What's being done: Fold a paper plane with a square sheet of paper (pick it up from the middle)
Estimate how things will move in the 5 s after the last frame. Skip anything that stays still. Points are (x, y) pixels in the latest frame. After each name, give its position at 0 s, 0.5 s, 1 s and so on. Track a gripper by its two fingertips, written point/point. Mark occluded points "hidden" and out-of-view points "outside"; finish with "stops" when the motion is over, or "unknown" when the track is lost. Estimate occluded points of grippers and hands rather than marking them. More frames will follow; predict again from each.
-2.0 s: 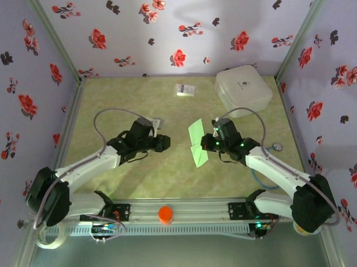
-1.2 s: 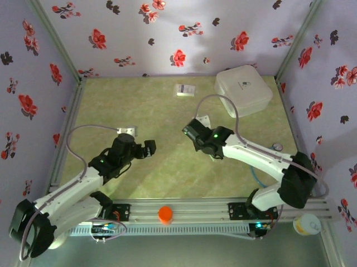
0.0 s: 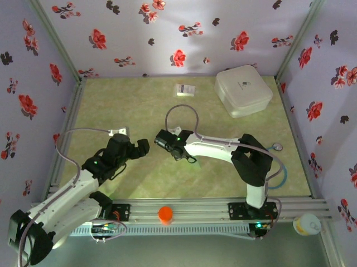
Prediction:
robot's left gripper: (126, 146)/(145, 142) (128, 147)/(145, 143) (140, 148)/(152, 146) (147, 149)/(158, 147) (152, 149)/(162, 147) (164, 149)/(172, 147) (173, 151)/(179, 150) (175, 153)/(180, 151) (177, 152)/(181, 151) stops
robot's right gripper: (184, 149)/(186, 148) (177, 150)/(184, 149) (195, 146)/(198, 147) (192, 149)/(193, 150) (192, 151)/(194, 152) stops

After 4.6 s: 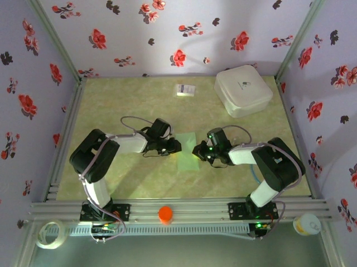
light green paper sheet: (187, 152) (185, 152) (184, 153) (183, 153) (183, 152) (182, 152) (182, 152) (182, 152) (181, 152) stops
robot's left gripper: (178, 151)/(181, 150) (179, 150)/(180, 150) (177, 150)/(177, 150) (174, 151)/(174, 151) (174, 150)/(174, 150) (175, 150)/(175, 150) (175, 150)/(175, 150) (175, 150)/(175, 150) (175, 150)/(175, 150) (163, 147)/(169, 144) (162, 144)/(167, 142)
robot's right gripper: (193, 153)/(194, 154) (192, 152)/(194, 154) (192, 149)/(196, 152) (183, 152)/(189, 151) (176, 175)/(182, 167) (176, 170)/(181, 162) (177, 167)/(180, 162) (178, 165)/(180, 163) (180, 163)/(180, 163) (177, 162)/(178, 162) (176, 163)/(176, 163)

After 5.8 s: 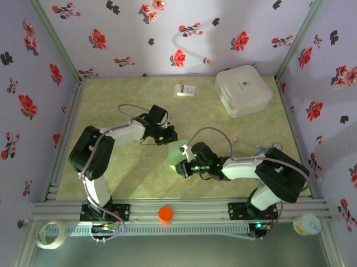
robot's left gripper: (176, 140)/(177, 140) (176, 148)/(177, 147) (176, 148)/(177, 148) (176, 148)/(177, 148) (176, 148)/(176, 148) (176, 148)/(176, 148) (176, 148)/(176, 148) (176, 148)/(176, 148) (177, 141)/(179, 140) (177, 148)/(177, 148) (181, 155)/(181, 155)
robot's right gripper: (175, 168)/(176, 168) (176, 166)/(176, 166) (183, 161)/(183, 161) stops

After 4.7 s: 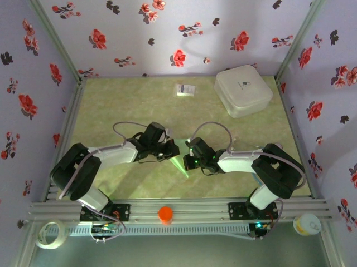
robot's left gripper: (180, 153)/(180, 153) (181, 157)/(181, 157) (180, 159)/(180, 159) (178, 161)/(178, 161) stops
robot's right gripper: (186, 160)/(186, 160) (186, 160)/(186, 160) (186, 160)/(186, 160) (186, 160)/(186, 160) (185, 161)/(186, 160) (184, 160)/(188, 160) (182, 155)/(183, 155) (177, 166)/(177, 166) (179, 169)/(179, 169) stops

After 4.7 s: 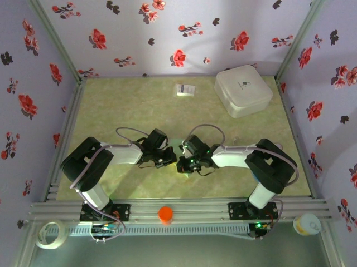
robot's left gripper: (176, 161)/(176, 161) (176, 161)/(176, 161) (176, 161)/(176, 161) (176, 161)/(176, 161) (175, 161)/(175, 161) (175, 159)/(175, 159) (178, 162)/(178, 162) (175, 160)/(175, 160) (170, 157)/(170, 157) (165, 154)/(165, 154) (161, 150)/(161, 150)
robot's right gripper: (178, 170)/(179, 170) (179, 171)/(180, 171) (184, 175)/(185, 176) (186, 171)/(186, 171) (179, 166)/(179, 166) stops

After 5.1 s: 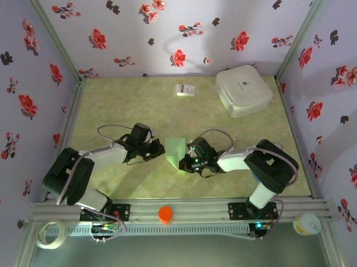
robot's left gripper: (165, 152)/(165, 152) (169, 158)/(169, 158) (169, 157)/(169, 157) (169, 157)/(169, 157) (169, 157)/(169, 157) (169, 157)/(169, 157) (167, 155)/(168, 155) (176, 160)/(176, 160) (170, 156)/(170, 156) (160, 152)/(160, 152) (159, 151)/(162, 149)
robot's right gripper: (179, 168)/(180, 168) (180, 168)/(180, 168) (171, 161)/(172, 161) (177, 167)/(178, 167) (185, 174)/(186, 174) (181, 165)/(182, 165) (181, 169)/(182, 169) (181, 169)/(182, 169) (181, 168)/(182, 168) (183, 168)/(183, 168) (189, 156)/(193, 157)

